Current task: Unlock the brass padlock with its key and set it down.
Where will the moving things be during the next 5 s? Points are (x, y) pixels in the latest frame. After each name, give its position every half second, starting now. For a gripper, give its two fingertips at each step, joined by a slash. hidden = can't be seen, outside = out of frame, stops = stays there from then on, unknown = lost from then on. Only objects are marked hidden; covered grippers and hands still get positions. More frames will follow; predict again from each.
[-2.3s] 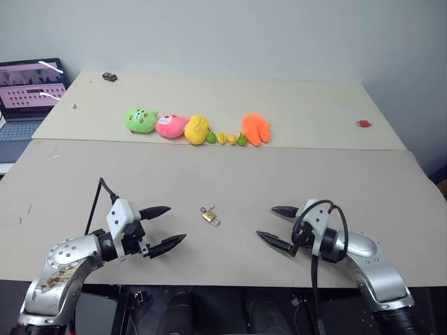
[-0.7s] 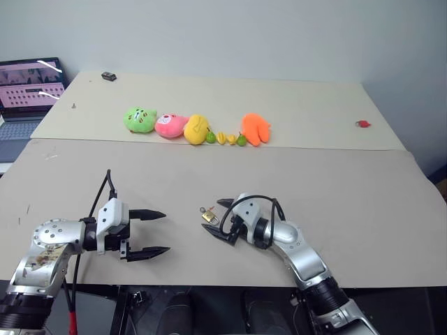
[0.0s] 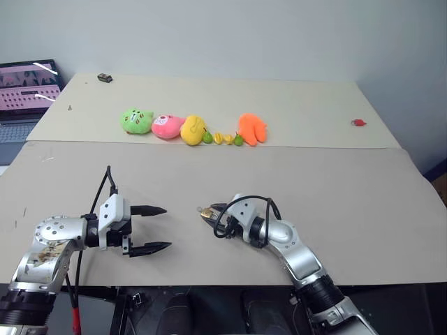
brass padlock: (210, 214) (213, 214) (215, 214) (214, 215) (218, 213) (226, 209) (233, 204) stops
small silver key: (200, 209) (204, 209) (205, 209) (203, 212) (207, 211) (213, 207) (220, 202) stops
left gripper: (167, 211)/(172, 243) (169, 202)/(175, 233) (170, 199)/(178, 229) (171, 194)/(179, 224) (182, 194)/(188, 217) (200, 197)/(202, 209) (217, 200)/(216, 202) (222, 202)/(220, 203) (226, 200)/(224, 202) (226, 201)/(224, 203) (220, 205)/(218, 207)
right gripper: (210, 206)/(200, 216) (213, 207)/(206, 216) (218, 202)/(209, 219) (214, 206)/(208, 221) (217, 206)/(213, 219) (223, 201)/(220, 215) (230, 197)/(228, 211) stops

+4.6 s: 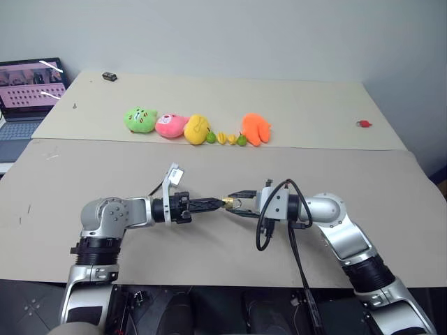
left gripper: (226, 202)/(223, 204) (219, 206)/(217, 207) (223, 202)/(221, 204) (223, 203)/(223, 205) (224, 204)/(225, 206) (224, 202)/(232, 210) (229, 197)/(229, 201) (231, 202)/(228, 204) (235, 202)/(232, 204) (233, 200)/(231, 202) (231, 198)/(229, 200)
right gripper: (228, 195)/(226, 210) (228, 196)/(226, 211) (229, 197)/(227, 211) (230, 198)/(228, 212) (230, 199)/(228, 213) (231, 196)/(229, 210) (231, 196)/(229, 210) (231, 196)/(229, 210) (230, 196)/(228, 209) (237, 196)/(235, 207) (247, 195)/(245, 204)

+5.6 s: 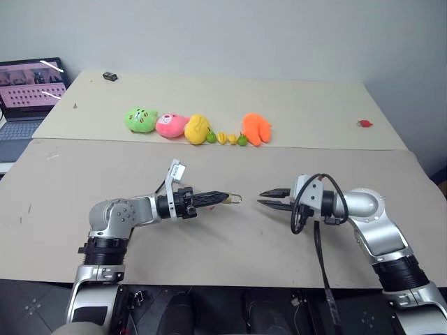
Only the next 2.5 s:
brass padlock: (230, 199) (232, 201) (231, 200) (230, 195) (210, 208) (209, 203)
left gripper: (229, 195)/(227, 198) (231, 197)/(229, 200) (231, 198)/(229, 200) (230, 194)/(228, 197) (212, 206)/(210, 209) (214, 201)/(212, 204)
right gripper: (259, 195)/(257, 200) (246, 198)/(246, 201) (236, 201)/(237, 203) (233, 192)/(234, 194) (249, 172)/(251, 174) (244, 175)/(246, 177)

